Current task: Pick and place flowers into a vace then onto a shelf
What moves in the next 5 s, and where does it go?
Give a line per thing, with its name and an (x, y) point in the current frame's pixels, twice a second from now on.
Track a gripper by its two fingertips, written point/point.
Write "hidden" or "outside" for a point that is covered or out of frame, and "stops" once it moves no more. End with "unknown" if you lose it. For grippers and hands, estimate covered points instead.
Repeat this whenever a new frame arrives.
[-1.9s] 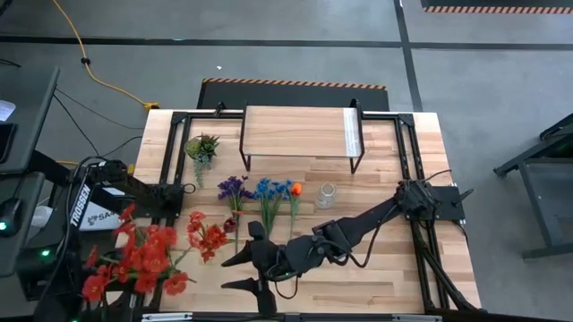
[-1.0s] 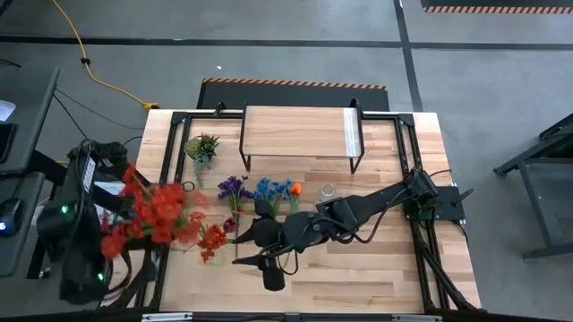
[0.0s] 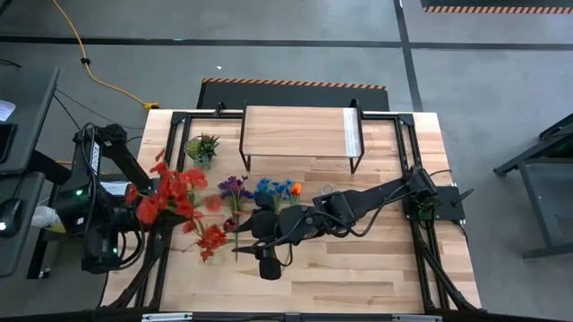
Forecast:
red flower bouquet: (176, 199) (165, 201) (154, 201) (155, 203) (170, 215) (182, 218) (184, 214) (184, 215) (186, 217) (188, 219) (189, 223)
robot's left gripper: (193, 216)/(193, 218) (184, 228)/(184, 230) (180, 222)/(180, 225) (180, 225)/(180, 228) (185, 243)/(185, 246) (195, 233)/(196, 236) (194, 232)/(194, 234) (197, 232)/(198, 234) (198, 234)/(198, 237) (201, 238)/(202, 240) (202, 241)/(202, 243)
robot's right gripper: (234, 250)/(234, 233) (232, 239)/(233, 223) (232, 237)/(232, 221) (232, 237)/(232, 222) (232, 235)/(232, 220) (233, 235)/(234, 220) (233, 229)/(233, 214) (232, 224)/(233, 209) stops

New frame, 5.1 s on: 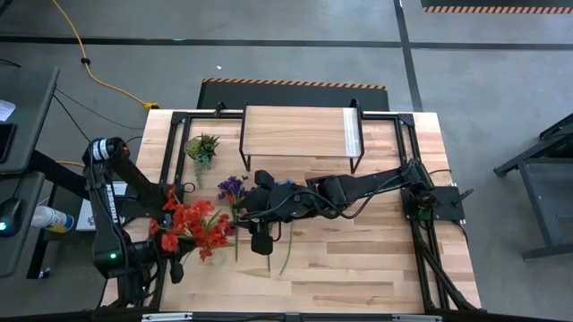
red flower bouquet: (190, 224) (193, 229) (196, 232) stops
robot's left gripper: (202, 241)/(202, 243) (200, 241)/(202, 249) (194, 249)/(196, 256) (190, 256)/(193, 265) (187, 269)/(188, 279) (183, 274)/(182, 285) (176, 263)/(171, 277) (175, 241)/(170, 256) (175, 239)/(171, 254) (174, 244)/(170, 258) (173, 249)/(168, 264)
robot's right gripper: (231, 223)/(233, 209) (232, 224)/(233, 210) (232, 225)/(233, 210) (232, 225)/(233, 210) (231, 223)/(233, 209) (232, 223)/(233, 209) (261, 209)/(264, 196) (287, 230)/(291, 219) (287, 239)/(292, 228) (288, 249)/(294, 238) (296, 255)/(302, 245)

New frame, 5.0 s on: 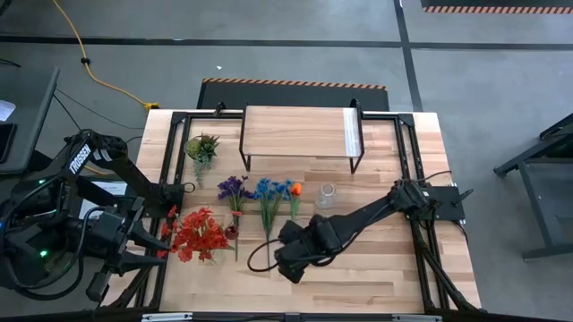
robot's left gripper: (173, 249)/(168, 264) (172, 252)/(167, 267) (172, 253)/(166, 267) (172, 253)/(166, 267) (172, 253)/(167, 267) (172, 253)/(166, 268) (172, 255)/(166, 269) (170, 259)/(164, 274) stops
robot's right gripper: (296, 255)/(302, 245) (294, 256)/(303, 248) (288, 234)/(298, 229) (288, 221)/(298, 217) (291, 225)/(300, 220) (288, 228)/(297, 223) (290, 228)/(297, 224) (293, 226)/(295, 225) (298, 227)/(299, 227) (301, 221)/(301, 221) (296, 209)/(296, 209)

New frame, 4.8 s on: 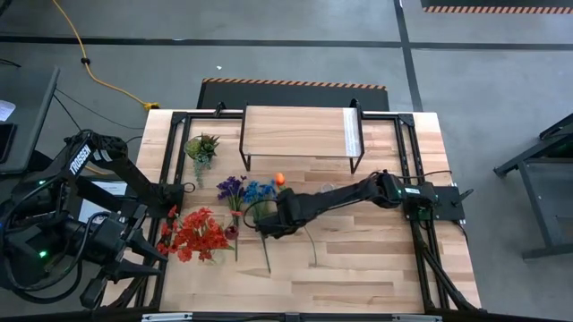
orange tulip: (297, 214) (297, 213) (297, 213) (302, 216) (304, 211) (306, 200) (310, 182) (315, 161) (314, 152) (311, 154) (307, 161)
robot's right gripper: (300, 213)/(300, 213) (298, 208)/(298, 208) (299, 213)/(299, 213) (304, 217)/(304, 217) (305, 218)/(305, 218) (304, 212)/(304, 212) (311, 188)/(311, 188) (316, 161)/(316, 161) (318, 147)/(318, 147) (312, 150)/(312, 150) (308, 157)/(308, 157)

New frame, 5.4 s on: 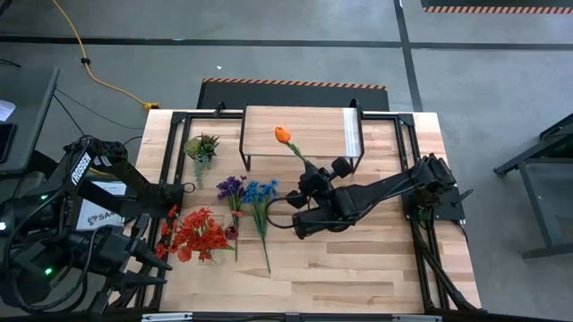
orange tulip: (306, 163) (306, 163) (307, 166) (308, 169) (309, 172) (309, 174) (309, 180) (310, 189) (311, 191) (313, 192) (309, 186)
robot's left gripper: (174, 269)/(168, 284) (174, 268)/(168, 283) (174, 267)/(169, 282) (175, 264)/(170, 279) (175, 264)/(170, 279) (175, 264)/(170, 279) (176, 261)/(171, 276) stops
robot's right gripper: (307, 160)/(307, 160) (308, 159)/(308, 159) (306, 164)/(306, 164) (308, 169)/(308, 169) (309, 170)/(309, 170) (310, 176)/(310, 176) (311, 180)/(313, 179) (313, 186)/(316, 183) (318, 184)/(324, 180) (321, 191)/(326, 186) (324, 195)/(329, 189)

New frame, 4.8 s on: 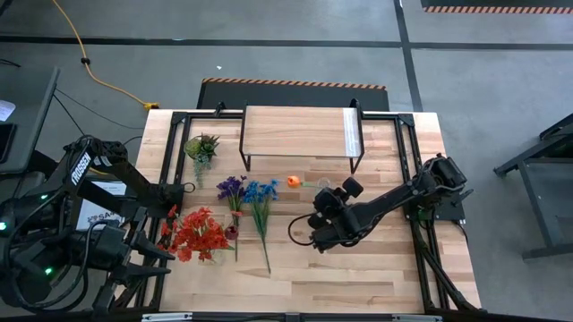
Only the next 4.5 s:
robot's left gripper: (177, 258)/(172, 273) (177, 257)/(172, 273) (177, 258)/(172, 273) (176, 263)/(170, 278) (175, 265)/(169, 281) stops
robot's right gripper: (323, 193)/(327, 188) (331, 203)/(336, 198) (322, 240)/(326, 234) (299, 269)/(302, 264) (280, 274)/(284, 270) (274, 273)/(278, 269) (269, 273)/(272, 268) (267, 266)/(270, 261) (271, 272)/(274, 268) (269, 272)/(272, 268)

